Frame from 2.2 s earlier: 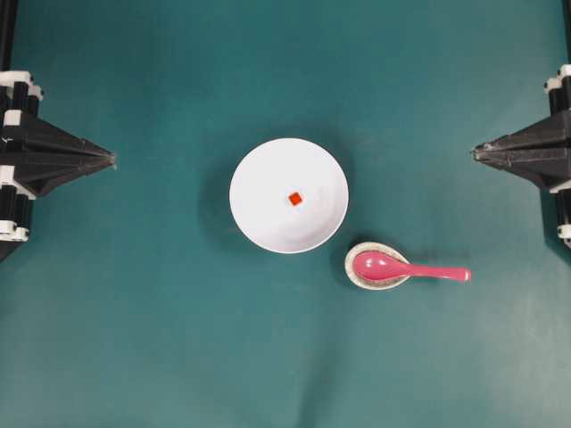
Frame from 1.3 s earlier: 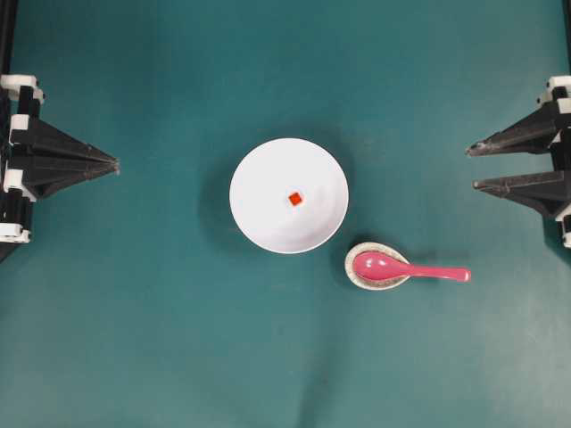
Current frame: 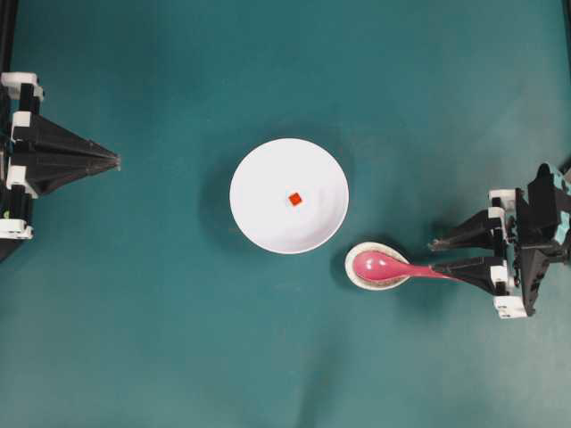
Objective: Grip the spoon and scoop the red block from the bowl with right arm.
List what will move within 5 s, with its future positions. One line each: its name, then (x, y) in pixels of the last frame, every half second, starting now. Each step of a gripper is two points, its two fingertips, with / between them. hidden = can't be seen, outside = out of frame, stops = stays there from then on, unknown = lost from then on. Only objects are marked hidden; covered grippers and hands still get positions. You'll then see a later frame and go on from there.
robot's right gripper: (438, 278)/(437, 235) (442, 290)/(442, 247) (440, 293)/(440, 249) (440, 289)/(441, 245) (440, 288)/(441, 245) (440, 282)/(440, 252) (442, 284)/(442, 255) (450, 287)/(448, 254) (450, 289)/(449, 246) (450, 285)/(448, 242) (449, 284)/(448, 242)

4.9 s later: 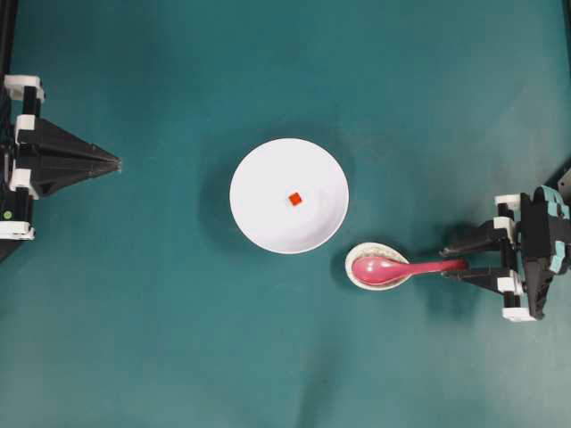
pink spoon: (403, 269) (401, 262) (396, 263) (364, 226) (326, 178) (311, 169) (311, 187) (316, 198) (327, 201) (316, 198) (288, 194)
small red block: (295, 199) (295, 199) (295, 199) (295, 199) (295, 199) hidden hidden hidden (294, 198) (280, 195) (252, 192)
robot's left gripper: (122, 159)/(122, 168) (123, 159)/(122, 168) (124, 161)/(123, 170) (119, 150)/(119, 159) (109, 148)/(108, 157) (102, 150)/(102, 159) (102, 144)/(102, 153) (103, 142)/(103, 151) stops
robot's right gripper: (449, 285)/(448, 242) (449, 282)/(448, 243) (447, 279)/(446, 247) (425, 288)/(421, 252) (388, 211)/(385, 175) (363, 172)/(366, 145) (341, 205)/(350, 176) (343, 216)/(351, 184) (348, 213)/(356, 180) (336, 210)/(343, 177) (311, 207)/(319, 175)

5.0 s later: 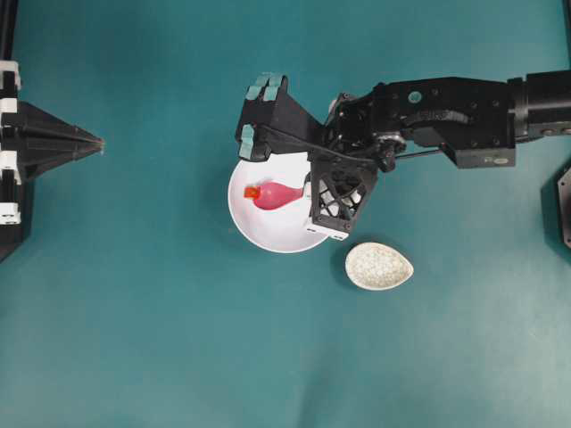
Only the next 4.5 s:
pink spoon: (287, 194) (277, 192) (276, 193) (295, 200) (314, 202) (321, 197) (313, 189) (307, 179) (308, 161) (307, 147)
small red block: (252, 192) (245, 192) (244, 192) (263, 198) (285, 199) (295, 193) (285, 185) (276, 174) (273, 155) (268, 140)
robot's right gripper: (310, 207)/(318, 175) (300, 205)/(308, 173) (298, 205)/(306, 173) (316, 214)/(326, 183) (353, 219)/(362, 189) (367, 218)/(375, 189) (348, 212)/(356, 181) (360, 198)/(367, 163) (370, 180)/(375, 144) (370, 171)/(376, 133)

